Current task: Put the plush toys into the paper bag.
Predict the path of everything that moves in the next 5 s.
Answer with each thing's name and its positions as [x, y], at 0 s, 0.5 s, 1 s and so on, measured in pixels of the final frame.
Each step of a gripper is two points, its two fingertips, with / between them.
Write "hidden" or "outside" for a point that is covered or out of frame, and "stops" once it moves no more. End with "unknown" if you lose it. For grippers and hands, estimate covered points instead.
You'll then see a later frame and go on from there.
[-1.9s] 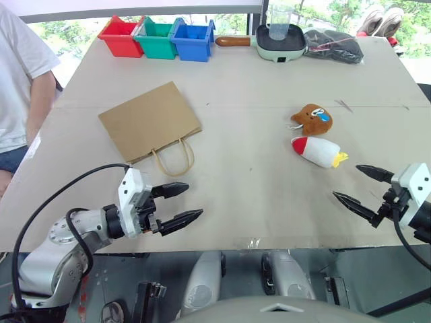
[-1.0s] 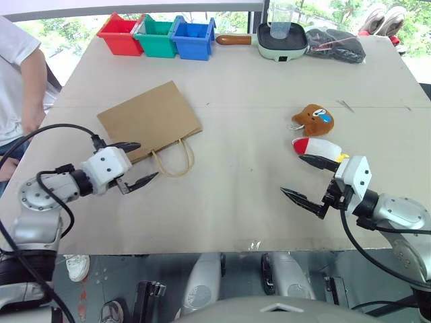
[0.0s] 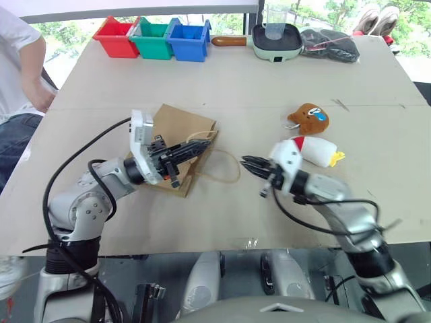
brown paper bag: [175, 149] [184, 141] [193, 133] [198, 129] [198, 129] [197, 130] [195, 129] [192, 131] [188, 142] [190, 138] [192, 140]
white and red rocket plush: [317, 151] [316, 151] [315, 151] [315, 151] [315, 150] [315, 150] [288, 140] [216, 130] [204, 143] [197, 142] [192, 138]
brown bear plush: [310, 118] [309, 118] [309, 118] [309, 118] [309, 118] [310, 118] [309, 118] [310, 118] [309, 118] [307, 117] [300, 108]
left gripper: [210, 141]/[209, 143] [197, 122]/[197, 125] [185, 104]/[184, 107] [178, 96]/[177, 99] [187, 91]/[186, 95] [195, 87]/[195, 90] [203, 82]/[203, 85] [209, 83]/[209, 87] [196, 93]/[197, 97] [173, 74]/[176, 78] [149, 78]/[153, 82]
right gripper: [242, 157]/[240, 161] [223, 150]/[221, 154] [204, 143]/[202, 147] [213, 139]/[210, 146] [254, 140]/[249, 150] [295, 140]/[289, 154] [288, 132]/[283, 146] [213, 119]/[211, 138] [222, 123]/[217, 153] [295, 106]/[281, 128] [296, 102]/[292, 114]

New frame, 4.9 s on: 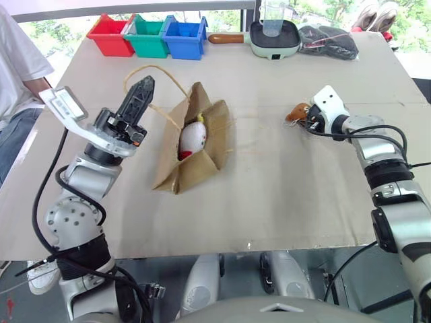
brown paper bag: [193, 140] [189, 139] [179, 139] [180, 142] [180, 143] [181, 144] [180, 144] [185, 142] [205, 136] [224, 134] [235, 131]
white and red rocket plush: [192, 139] [190, 137] [185, 140] [182, 140] [180, 141] [179, 142] [179, 142] [187, 139] [222, 128] [239, 129] [249, 127]
brown bear plush: [306, 116] [272, 79] [196, 124] [194, 137] [194, 143] [194, 144] [194, 144] [198, 141] [216, 129] [228, 132] [234, 131]
left gripper: [150, 76]/[154, 79] [148, 87]/[152, 90] [146, 87]/[150, 90] [131, 98]/[135, 101] [123, 103]/[127, 105] [120, 103]/[124, 106] [121, 102]/[125, 105] [124, 94]/[129, 97] [138, 74]/[142, 78] [158, 97]/[167, 107] [187, 124]/[202, 141]
right gripper: [301, 110]/[297, 121] [277, 71]/[271, 86] [199, 119]/[201, 131] [224, 109]/[222, 140] [238, 123]/[236, 144] [242, 141]/[242, 143] [242, 141]/[241, 144] [242, 118]/[241, 121] [256, 62]/[252, 69] [280, 113]/[272, 130] [269, 148]/[262, 162]

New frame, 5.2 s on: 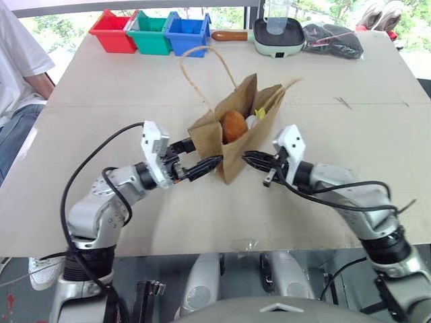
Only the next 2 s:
brown paper bag: [236, 129] [248, 114] [253, 113] [249, 112] [256, 123]
white and red rocket plush: [249, 124] [255, 111] [259, 110] [256, 108] hidden
brown bear plush: [233, 127] [243, 113] [249, 112] [245, 110] [251, 117]
left gripper: [202, 138]/[223, 157] [219, 130]/[245, 149] [222, 129]/[242, 149] [223, 114]/[244, 137] [225, 126]/[233, 131]
right gripper: [244, 152]/[241, 157] [230, 152]/[228, 155] [228, 147]/[226, 151] [223, 147]/[222, 151] [293, 146]/[275, 172]

